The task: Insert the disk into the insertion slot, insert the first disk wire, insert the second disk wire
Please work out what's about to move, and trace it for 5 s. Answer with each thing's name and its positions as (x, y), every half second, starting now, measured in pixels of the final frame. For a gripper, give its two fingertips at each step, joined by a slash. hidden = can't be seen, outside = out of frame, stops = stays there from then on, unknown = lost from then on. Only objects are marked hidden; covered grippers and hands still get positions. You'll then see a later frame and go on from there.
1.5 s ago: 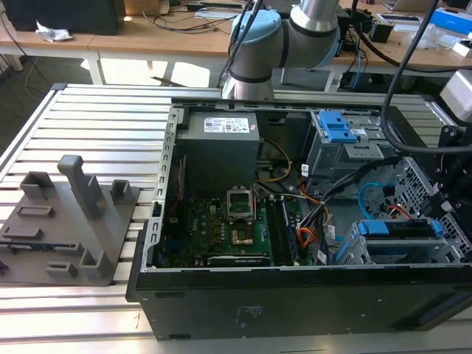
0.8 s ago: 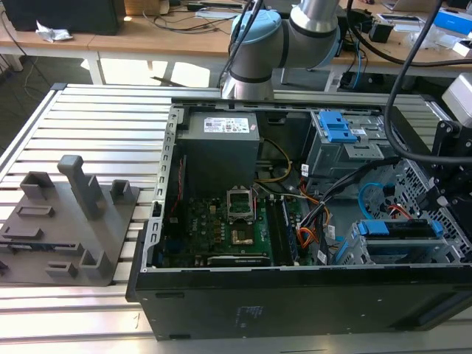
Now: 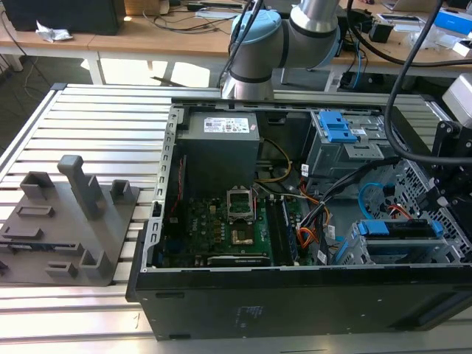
gripper: (425, 203)/(425, 204) (425, 204)/(425, 204) (417, 204)/(417, 204) (408, 204)/(408, 204) (394, 204)/(394, 204) (387, 203)/(387, 204) (377, 193)/(377, 193) (372, 191)/(372, 192) (372, 191)/(372, 192) (370, 184)/(375, 197) (371, 181)/(377, 194)

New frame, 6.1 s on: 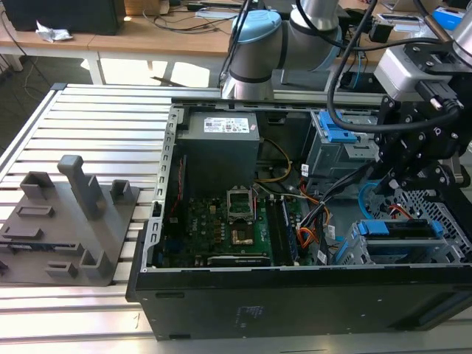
gripper: (374, 176)/(381, 188) (382, 173)/(390, 185) (385, 178)/(393, 190) (383, 183)/(390, 195) (382, 183)/(390, 195) (384, 186)/(388, 193) (384, 186)/(388, 193) (385, 188)/(392, 199) (391, 201)/(399, 213) (392, 203)/(400, 215) (394, 207)/(397, 211)

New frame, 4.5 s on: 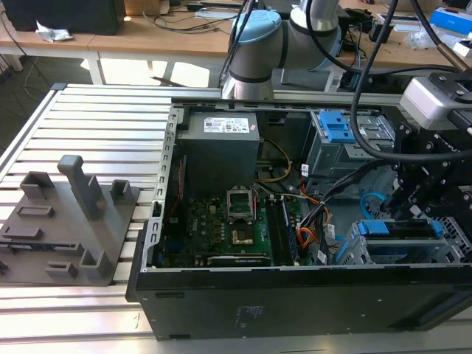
blue SATA cable: (375, 205) (375, 204) (376, 205) (378, 207) (379, 207) (380, 207) (381, 207) stops
gripper: (392, 203)/(400, 215) (394, 207)/(397, 211) (394, 207)/(397, 211) (397, 213)/(400, 217) (395, 215)/(398, 219) (398, 216)/(400, 220) (400, 215)/(402, 219) (400, 213)/(402, 217) (402, 214)/(404, 218) stops

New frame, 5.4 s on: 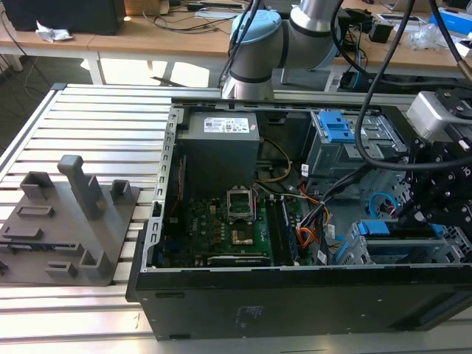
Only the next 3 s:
gripper: (403, 216)/(405, 220) (402, 218)/(404, 221) (401, 218)/(403, 222) (400, 218)/(403, 223) (402, 210)/(409, 223) (413, 202)/(417, 210) (424, 196)/(424, 196)

